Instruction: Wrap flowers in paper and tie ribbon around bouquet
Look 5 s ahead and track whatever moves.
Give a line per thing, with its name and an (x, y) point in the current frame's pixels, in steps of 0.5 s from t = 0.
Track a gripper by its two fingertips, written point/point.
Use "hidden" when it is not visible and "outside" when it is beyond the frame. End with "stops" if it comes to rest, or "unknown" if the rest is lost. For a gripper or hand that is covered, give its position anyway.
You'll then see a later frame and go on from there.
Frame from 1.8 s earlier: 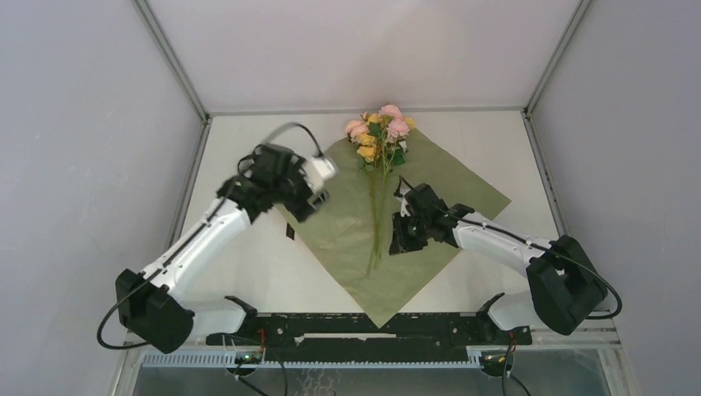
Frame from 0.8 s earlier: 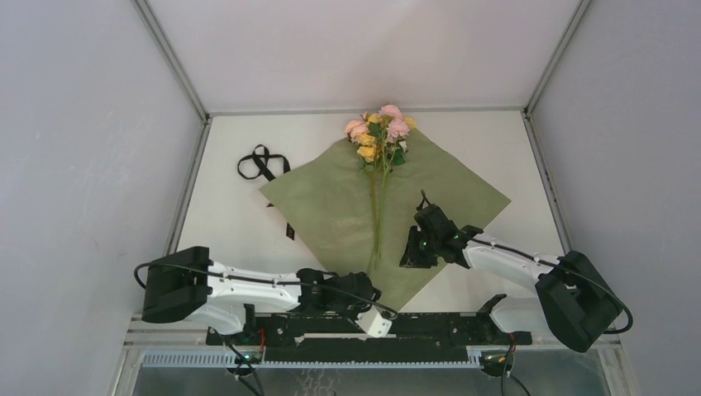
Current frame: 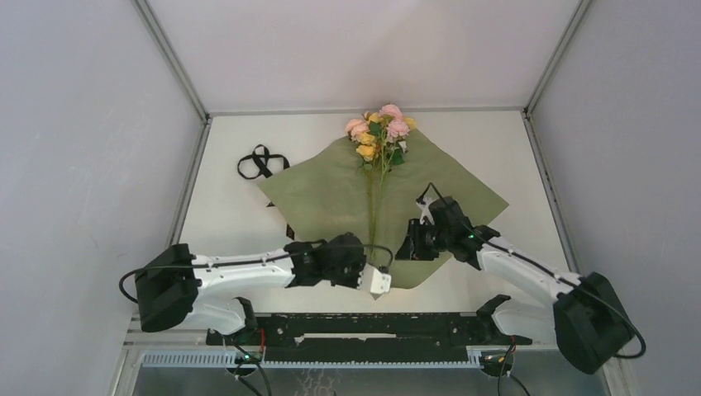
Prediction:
green and peach wrapping paper: (382, 212) (381, 207) (381, 206) (382, 204) (382, 203) (383, 202) stops
robot's left gripper: (358, 272)/(358, 272) (355, 261)/(355, 261) (353, 261)/(353, 261) (349, 249)/(350, 263) (347, 252)/(350, 268) (353, 256)/(353, 256) (353, 250)/(353, 250) (348, 249)/(348, 249) (347, 248)/(347, 248) (337, 221)/(340, 227) (346, 247)/(346, 247)
robot's right gripper: (397, 256)/(402, 257) (395, 250)/(407, 244) (382, 282)/(395, 267) (388, 269)/(388, 269) (390, 259)/(390, 259) (409, 249)/(413, 249) (386, 253)/(386, 253) (405, 252)/(405, 252) (387, 247)/(387, 247) (393, 252)/(393, 252) (394, 253)/(394, 253)

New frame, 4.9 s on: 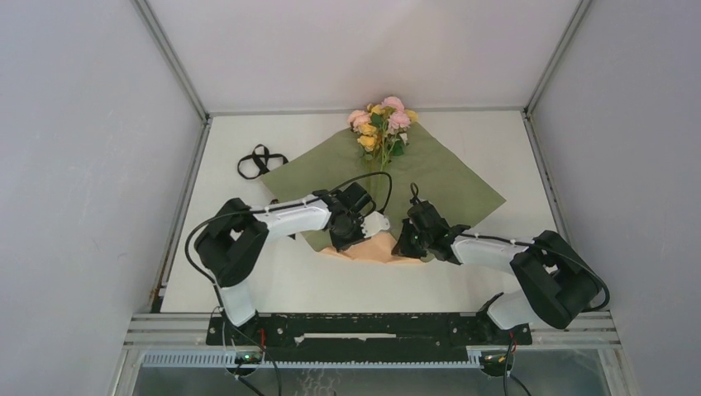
robot's left gripper: (347, 249)/(347, 249) (328, 254)/(328, 254) (287, 220)/(293, 223) (280, 204)/(292, 197) (277, 192)/(285, 188) (283, 184)/(283, 184) (311, 184)/(311, 184) (333, 186)/(333, 186) (293, 174)/(306, 177) (349, 237)/(355, 243) (352, 237)/(358, 243)
robot's right gripper: (393, 252)/(393, 252) (396, 253)/(396, 253) (395, 254)/(395, 254) (394, 253)/(394, 253) (395, 253)/(395, 253) (394, 253)/(394, 253) (393, 252)/(393, 252) (392, 251)/(392, 251) (391, 250)/(391, 250) (393, 251)/(393, 251) (415, 259)/(428, 265)

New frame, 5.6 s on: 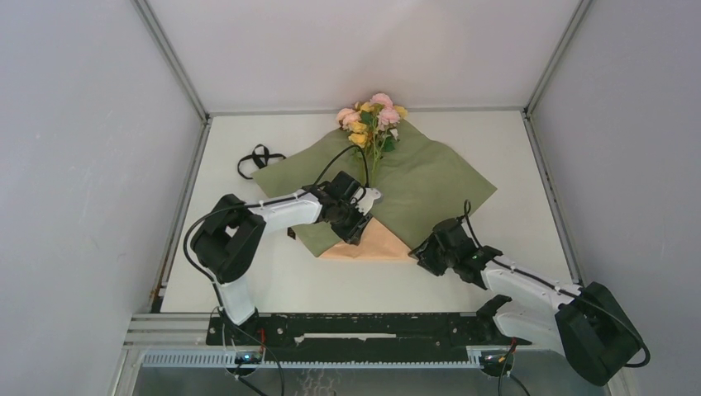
green and peach wrapping paper: (375, 194) (375, 193) (375, 193) (375, 191) (374, 190) (374, 189) (373, 189) (373, 189) (366, 184) (356, 180) (342, 184)
robot's left gripper: (353, 237)/(359, 243) (355, 228)/(367, 239) (369, 229)/(373, 233) (371, 233)/(371, 233) (366, 229)/(366, 229) (365, 228)/(365, 228) (365, 227)/(365, 227) (366, 228)/(366, 228) (367, 228)/(367, 228) (367, 228)/(367, 228) (362, 226)/(364, 227)
robot's right gripper: (412, 255)/(419, 262) (424, 249)/(424, 249) (426, 249)/(426, 249) (412, 255)/(425, 264) (402, 250)/(418, 262) (395, 250)/(415, 262) (388, 245)/(403, 259) (406, 249)/(406, 249) (402, 239)/(402, 239) (381, 239)/(381, 239) (367, 250)/(367, 250)

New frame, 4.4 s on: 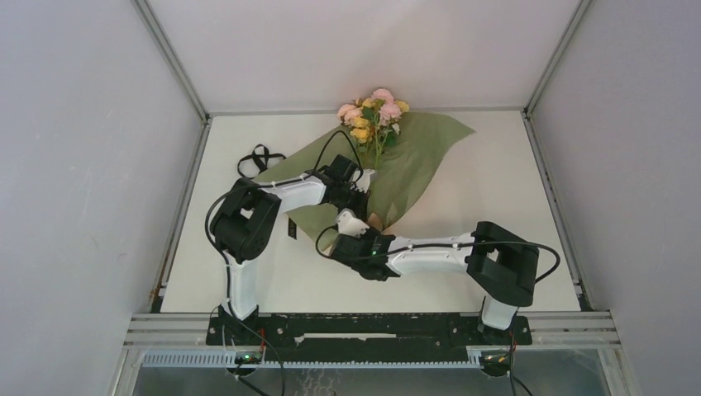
green and peach wrapping paper: (358, 179) (344, 183) (342, 184) (342, 184) (342, 184) (342, 184) (342, 184) (341, 184) (337, 186) stops
robot's left gripper: (367, 228)/(367, 228) (364, 227)/(365, 227) (319, 186)/(335, 186) (329, 186)/(345, 186) (344, 196)/(344, 196) (335, 196)/(335, 196) (320, 191)/(335, 183) (343, 196)/(354, 188) (346, 192)/(346, 192) (340, 201)/(340, 201) (339, 202)/(339, 202)
robot's right gripper: (385, 238)/(385, 238) (368, 248)/(368, 248) (367, 252)/(367, 252) (367, 252)/(367, 252) (367, 252)/(367, 252) (367, 252)/(367, 252) (367, 252)/(367, 252) (367, 252)/(367, 252) (367, 252)/(367, 252) (363, 261)/(366, 250) (361, 233)/(366, 229)

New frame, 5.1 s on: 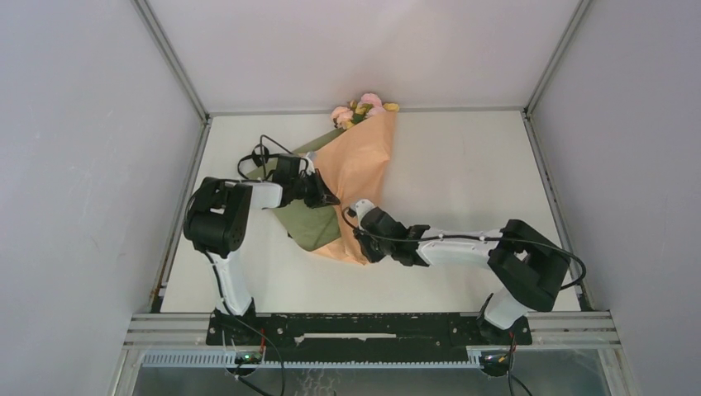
green and peach wrapping paper: (334, 188) (332, 189) (332, 190) (332, 190) (332, 190) (331, 190) (331, 190) (331, 190) (332, 190) (335, 191) (352, 195)
robot's left gripper: (339, 202)/(339, 202) (336, 202)/(336, 202) (336, 204)/(336, 204) (336, 204)/(336, 204) (335, 205)/(335, 205) (334, 204)/(334, 204) (306, 200)/(324, 198) (245, 205)/(263, 192) (262, 191)/(266, 187) (274, 173)/(274, 173) (352, 175)/(352, 175)
robot's right gripper: (364, 250)/(366, 249) (385, 264)/(388, 263) (380, 190)/(396, 192) (384, 181)/(384, 181) (404, 169)/(404, 169) (348, 202)/(348, 202) (353, 219)/(353, 219) stops

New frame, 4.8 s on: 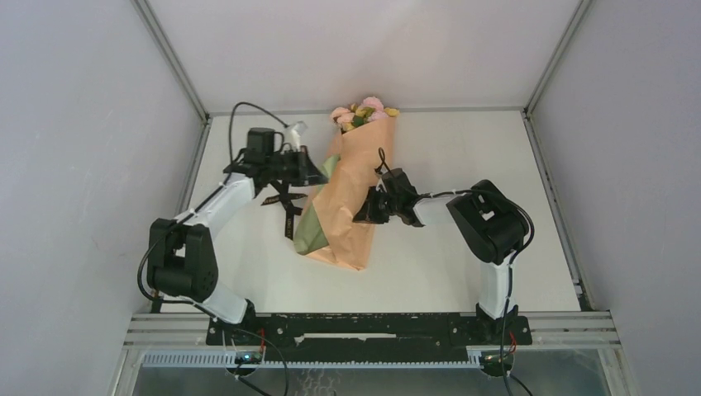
green and peach wrapping paper: (349, 196) (358, 194) (359, 194) (359, 194) (362, 193) (364, 193) (366, 193) (367, 193) (369, 193) (369, 191) (366, 186)
robot's left gripper: (327, 180)/(327, 180) (378, 173)/(378, 173) (372, 188)/(372, 188) (377, 190)/(377, 190) (397, 183)/(397, 183) (390, 192)/(390, 192) (390, 192)/(390, 192) (390, 191)/(390, 191) (380, 188)/(392, 192) (339, 239)/(340, 241) (363, 264)/(363, 267)
robot's right gripper: (356, 219)/(356, 219) (360, 219)/(360, 219) (369, 215)/(370, 215) (377, 219)/(378, 219) (374, 217)/(374, 217) (379, 222)/(381, 224) (385, 201)/(393, 205) (382, 202)/(388, 204) stops

